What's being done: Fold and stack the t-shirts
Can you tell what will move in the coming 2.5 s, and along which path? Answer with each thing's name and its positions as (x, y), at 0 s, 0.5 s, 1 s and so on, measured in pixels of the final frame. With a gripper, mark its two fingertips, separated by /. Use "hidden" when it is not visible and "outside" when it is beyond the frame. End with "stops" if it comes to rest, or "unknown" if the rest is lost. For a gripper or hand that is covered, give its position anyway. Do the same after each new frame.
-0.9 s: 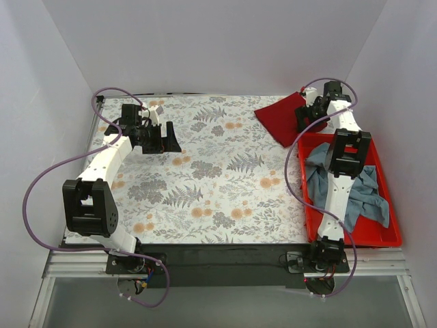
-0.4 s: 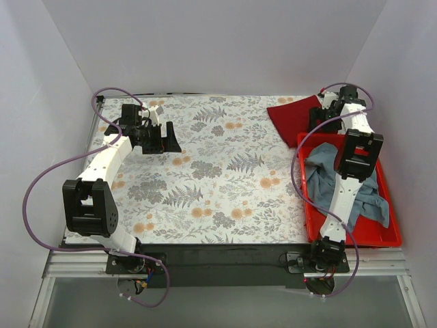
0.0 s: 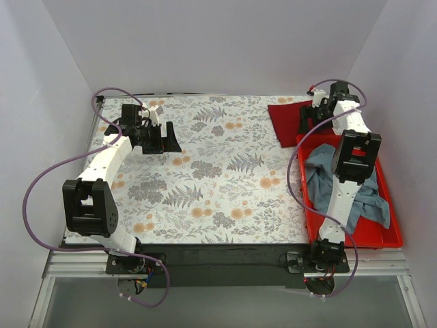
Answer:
folded red t-shirt: (301, 122) (300, 123) (300, 123) (302, 123) (312, 121) (313, 121)
robot's right gripper: (298, 132)/(314, 130) (271, 130)/(279, 125) (269, 131)/(273, 129) (274, 128)/(278, 126) (283, 126)/(287, 124) (279, 116)/(291, 110)

